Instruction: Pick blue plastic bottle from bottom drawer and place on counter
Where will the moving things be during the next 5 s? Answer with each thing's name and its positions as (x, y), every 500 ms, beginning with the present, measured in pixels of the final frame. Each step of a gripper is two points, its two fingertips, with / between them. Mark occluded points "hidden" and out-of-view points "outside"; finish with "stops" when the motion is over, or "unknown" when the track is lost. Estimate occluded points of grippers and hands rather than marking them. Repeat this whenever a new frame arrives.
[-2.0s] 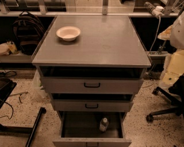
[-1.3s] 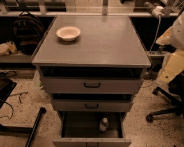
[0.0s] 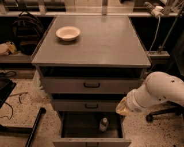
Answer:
robot gripper: (116, 112)/(116, 110) (117, 114)/(116, 112) (117, 121)/(117, 119) (118, 125)/(118, 122) (119, 128)/(119, 126) (118, 129)/(118, 127) (117, 130)/(117, 128) (114, 131)/(114, 129) (112, 133)/(113, 126) (111, 137)/(111, 122) (109, 140)/(110, 118)

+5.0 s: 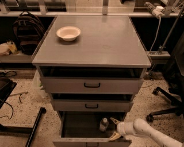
robot gripper: (109, 140)/(110, 118) (107, 137)/(109, 116) (105, 135)/(108, 115) (103, 134)/(106, 115) (101, 131)/(105, 117) (102, 130)/(104, 118) (102, 129)/(104, 119) (102, 129)/(104, 119) (103, 129)/(104, 119) (103, 128)/(105, 117) (103, 127)/(106, 116)

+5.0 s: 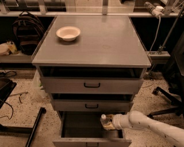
clear plastic water bottle: (105, 123) (106, 118) (107, 109) (107, 104) (106, 98) (105, 85) (99, 63) (95, 56) (99, 50) (102, 45) (103, 40)
robot gripper: (103, 127)/(106, 116) (104, 122)/(107, 111) (106, 113)/(109, 101) (106, 108)/(108, 95) (105, 103)/(107, 90) (103, 89)/(105, 76) (97, 68)/(99, 53) (90, 61)/(94, 46) (94, 55)/(99, 40) (98, 49)/(104, 35) (98, 44)/(104, 31)

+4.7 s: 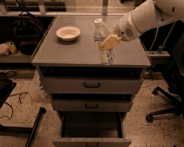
clear plastic water bottle: (104, 43) (102, 39) (101, 34) (100, 31) (102, 31) (105, 34) (108, 36) (108, 37) stops
robot gripper: (99, 47)/(105, 33) (98, 42)/(104, 30) (96, 38)/(102, 26) (95, 35)/(101, 24) (97, 34)/(103, 24) (100, 35)/(105, 26) (102, 37)/(108, 29) (103, 38)/(108, 30) (103, 38)/(108, 30) (102, 40)/(108, 30) (98, 44)/(109, 28)

